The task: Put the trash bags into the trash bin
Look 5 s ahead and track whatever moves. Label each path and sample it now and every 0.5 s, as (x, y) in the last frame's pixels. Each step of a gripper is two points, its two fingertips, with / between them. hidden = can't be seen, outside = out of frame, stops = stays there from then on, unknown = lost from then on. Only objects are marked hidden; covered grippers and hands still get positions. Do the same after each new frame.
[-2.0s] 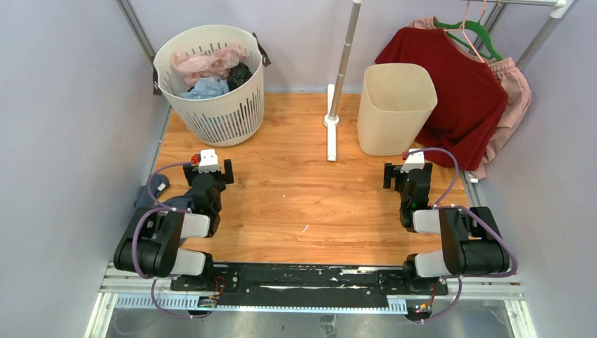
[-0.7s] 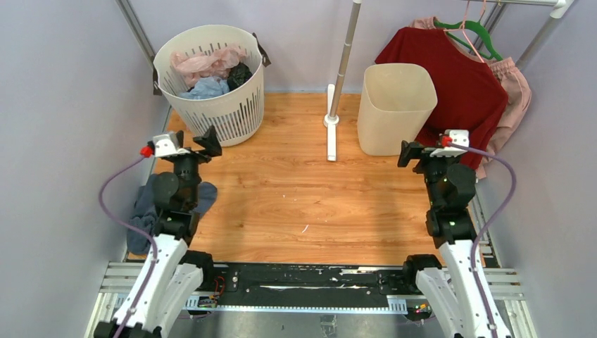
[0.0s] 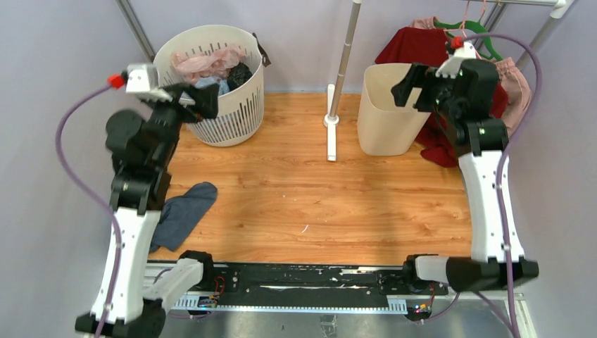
robot's left gripper: (184, 84)/(217, 83) (181, 44)/(215, 38) (208, 56)/(239, 51) (197, 66)/(224, 61) (213, 41)/(246, 49) (173, 28)/(203, 27) (170, 13)/(196, 5) (217, 33)/(246, 32) (199, 60)/(225, 57) (201, 72)/(217, 69) (214, 80)/(215, 80)
robot's right gripper: (394, 89)/(423, 91) (371, 106)/(398, 105) (366, 137)/(391, 136) (357, 140)/(382, 138) (345, 151)/(369, 146) (343, 150)/(368, 143) (348, 155)/(374, 148) (350, 165)/(375, 157) (344, 168)/(369, 160) stops

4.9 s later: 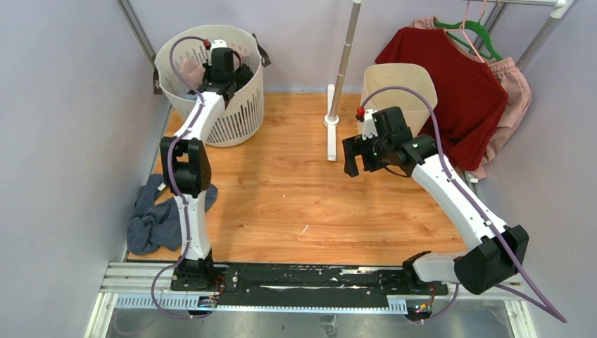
pink plastic trash bag: (208, 68) (225, 50) (233, 55) (237, 81) (234, 87) (229, 89) (225, 91) stops
white laundry basket: (213, 85) (222, 96) stops
blue plastic trash bag: (206, 90) (217, 103) (217, 104) hidden hidden hidden hidden hidden hidden hidden hidden
black plastic trash bag: (241, 78) (250, 89) (250, 90) hidden hidden (251, 90) stops
robot's left gripper: (212, 81)/(213, 80) (212, 45)/(213, 45) (212, 31)/(215, 31) (235, 48)/(238, 48) (250, 95)/(258, 98) (208, 70)/(242, 68) (219, 91)/(249, 88) (231, 91)/(235, 91) (201, 49)/(212, 49) (216, 79)/(248, 78) (216, 85)/(246, 83)
robot's right gripper: (346, 170)/(370, 162) (348, 172)/(373, 164) (348, 173)/(373, 165) (350, 170)/(375, 162) (353, 167)/(379, 160) (350, 171)/(375, 165) (348, 180)/(372, 174) (347, 180)/(371, 174) (347, 178)/(372, 171) (345, 176)/(368, 170) (346, 181)/(369, 175)

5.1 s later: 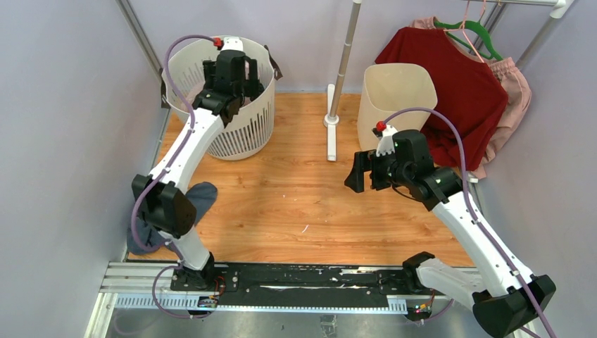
pink plastic trash bag: (222, 93) (218, 92) (221, 64) (262, 107) (286, 129) (285, 136) (285, 142) (289, 141) (304, 145) (327, 148) (315, 153)
robot's left gripper: (216, 85)/(246, 83) (231, 89)/(233, 89) (213, 50)/(215, 50) (250, 82)/(251, 83) (278, 114)/(279, 115) (279, 116)/(279, 117) (280, 119)/(280, 120) (280, 121)/(281, 122) (262, 105)/(263, 106) (258, 102)/(260, 103) (268, 119)/(274, 126)
robot's right gripper: (346, 182)/(369, 176) (346, 183)/(369, 177) (345, 183)/(369, 177) (339, 180)/(360, 174) (330, 168)/(341, 157) (307, 171)/(315, 156) (305, 167)/(313, 150) (305, 157)/(306, 153) (336, 160)/(336, 160) (360, 164)/(360, 164) (337, 163)/(337, 163)

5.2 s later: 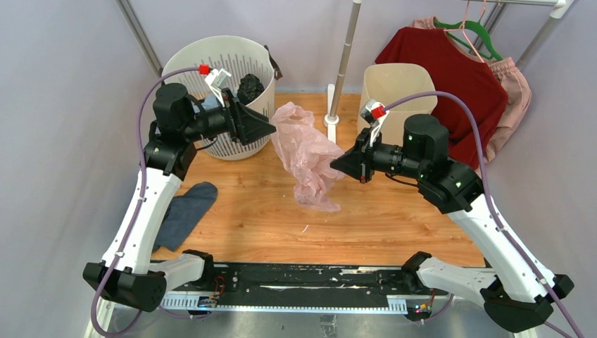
pink plastic trash bag: (306, 156) (301, 160) (303, 165) (314, 173) (337, 169) (349, 157) (338, 153) (325, 154) (324, 160) (335, 171) (344, 153)
robot's left gripper: (268, 120)/(276, 127) (266, 122)/(277, 129) (280, 123)/(282, 125) (278, 123)/(280, 124) (278, 125)/(280, 126) (281, 133)/(287, 141) (287, 142)/(291, 153) (292, 139)/(297, 147) (295, 140)/(296, 141) (282, 135)/(283, 135) (267, 118)/(277, 123)
robot's right gripper: (330, 163)/(330, 163) (325, 165)/(325, 165) (323, 172)/(323, 172) (342, 178)/(342, 178) (384, 185)/(384, 185) (388, 169)/(388, 169) (365, 152)/(365, 152) (348, 150)/(348, 150) (348, 152)/(348, 152) (381, 169)/(381, 169) (399, 153)/(399, 153)

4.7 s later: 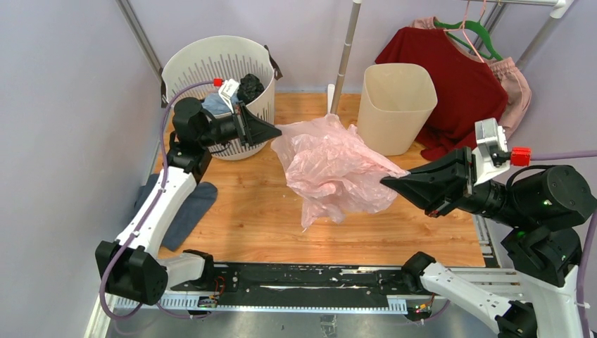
pink plastic trash bag: (333, 169) (349, 145) (364, 138) (368, 143) (364, 147) (360, 143) (354, 136) (347, 129) (352, 132) (355, 132) (355, 127)
white laundry basket: (222, 96) (222, 96) (221, 96) (212, 86) (200, 79) stops
blue plastic trash bag: (217, 104) (217, 104) (216, 102) (205, 91) (189, 83) stops
black plastic trash bag: (250, 89) (250, 89) (249, 88) (240, 78) (228, 72) stops
robot's left gripper: (280, 130)/(281, 131) (263, 119)/(277, 125) (267, 149)/(289, 153) (248, 135)/(272, 131) (232, 133)/(254, 127) (277, 143)/(296, 146) (310, 166)/(326, 169) (327, 160)/(346, 159) (338, 153)/(359, 148) (349, 158)/(356, 157) (326, 157)/(326, 157)
robot's right gripper: (380, 175)/(380, 175) (414, 143)/(414, 143) (414, 135)/(414, 135) (410, 136)/(410, 136) (406, 140)/(406, 140) (391, 129)/(391, 129) (376, 118)/(376, 118) (374, 114)/(374, 114) (374, 121)/(374, 121) (377, 120)/(377, 120) (399, 123)/(399, 123)

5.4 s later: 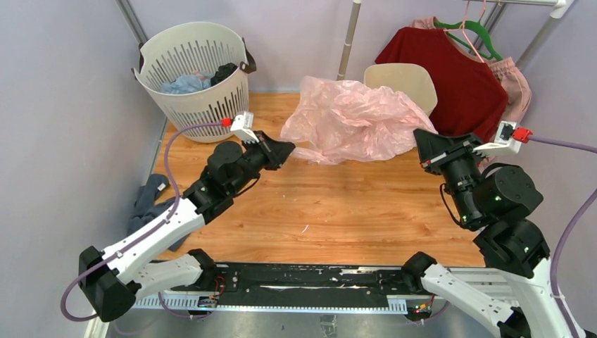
pink plastic trash bag: (355, 122) (358, 132) (354, 140) (325, 144) (308, 143) (304, 139) (302, 136) (282, 131) (262, 130) (277, 144) (275, 143)
robot's left gripper: (293, 143)/(293, 143) (267, 141)/(267, 141) (254, 124)/(255, 124) (273, 112)/(273, 112) (276, 104)/(276, 104) (276, 102)/(277, 102) (276, 99)/(276, 99) (282, 87)/(282, 87) (280, 87)/(280, 87) (277, 91)/(277, 91) (270, 97)/(270, 97)
robot's right gripper: (416, 128)/(416, 128) (440, 142)/(440, 142) (431, 151)/(432, 151) (368, 165)/(387, 163) (352, 181)/(373, 176) (339, 177)/(355, 169) (364, 160)/(392, 156) (345, 200)/(361, 190) (324, 181)/(339, 173) (318, 161)/(332, 145) (308, 150)/(310, 148)

